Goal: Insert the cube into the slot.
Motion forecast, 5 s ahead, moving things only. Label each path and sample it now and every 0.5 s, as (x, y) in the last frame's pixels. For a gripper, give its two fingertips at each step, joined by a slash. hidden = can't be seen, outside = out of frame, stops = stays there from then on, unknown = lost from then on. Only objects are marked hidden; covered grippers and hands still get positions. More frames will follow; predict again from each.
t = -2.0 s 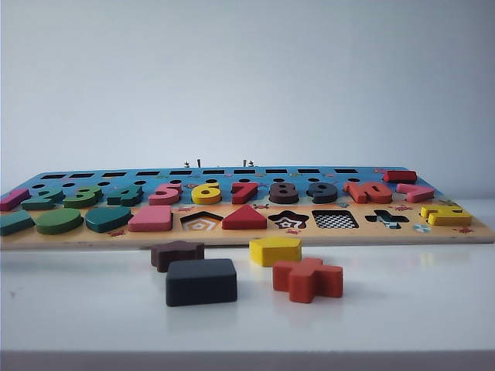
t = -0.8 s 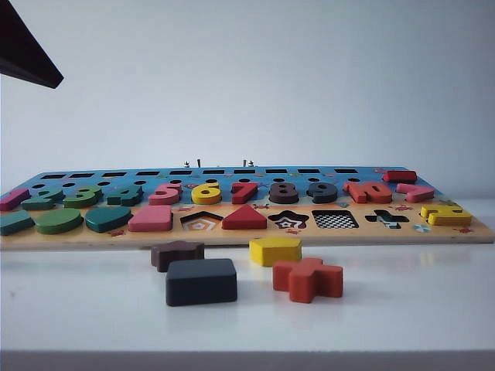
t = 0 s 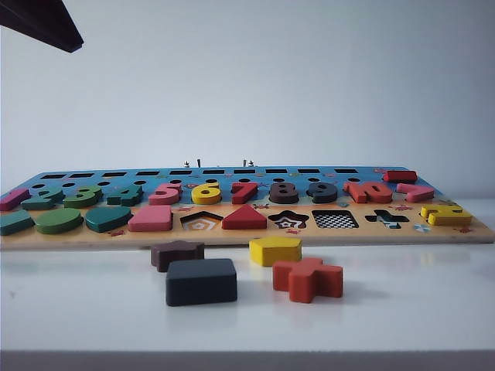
robot's left gripper: (73, 43)/(73, 43) (72, 56)/(72, 56) stops
robot's right gripper: outside (337, 8)/(344, 22) (283, 71)/(287, 96) (268, 148)/(255, 148) (226, 209)/(222, 194) (212, 258)/(212, 233) (207, 275)/(210, 247) (206, 292)/(209, 262) (207, 291)/(209, 269) (207, 282)/(209, 263) (202, 262)/(205, 246)

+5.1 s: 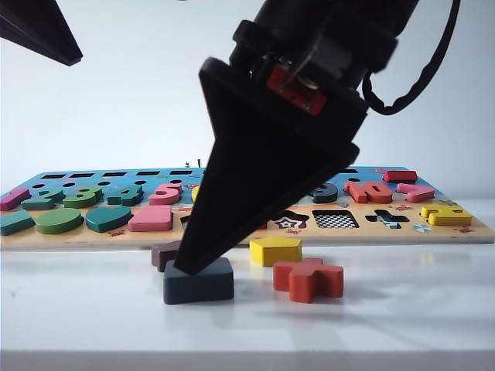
dark blue square block: (199, 281) (199, 281) (198, 281) (197, 281) (197, 244) (213, 161) (312, 112) (342, 125) (337, 145) (339, 178) (340, 203)
robot's right gripper: (198, 261)/(201, 246) (196, 267)/(200, 246) (200, 283)/(204, 263) (206, 283)/(208, 263) (207, 280)/(209, 263) (213, 158)/(218, 151) (333, 110)/(331, 101) (363, 139)/(358, 128) (344, 146)/(341, 134) (346, 182)/(342, 170) (342, 204)/(337, 191)

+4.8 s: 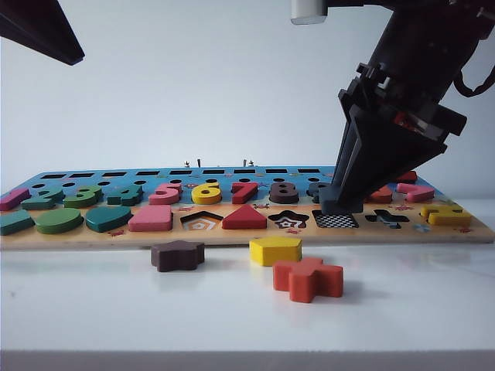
dark blue square block: (341, 200) (337, 208) (335, 214) (335, 214) (333, 215) (333, 215) (330, 202) (340, 229) (348, 244) stops
robot's right gripper: (344, 205)/(339, 192) (342, 214)/(335, 200) (339, 221)/(332, 207) (339, 222)/(332, 207) (336, 222)/(330, 207) (335, 222)/(330, 207) (326, 195)/(324, 180) (331, 210)/(331, 181) (329, 184)/(330, 158) (364, 166)/(350, 154) (354, 139)/(354, 139)

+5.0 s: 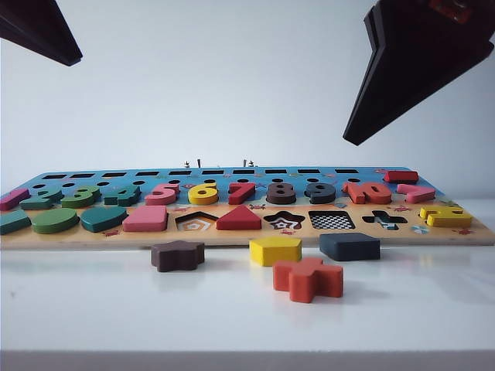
robot's left gripper: (72, 56)/(72, 56) (72, 56)/(72, 56) (70, 49)/(70, 49) (81, 12)/(81, 12) outside outside outside outside outside outside outside
robot's right gripper: (354, 140)/(354, 140) (334, 102)/(334, 102) (396, 100)/(396, 100) (440, 80)/(440, 80) (493, 82)/(493, 82) outside outside outside outside outside outside

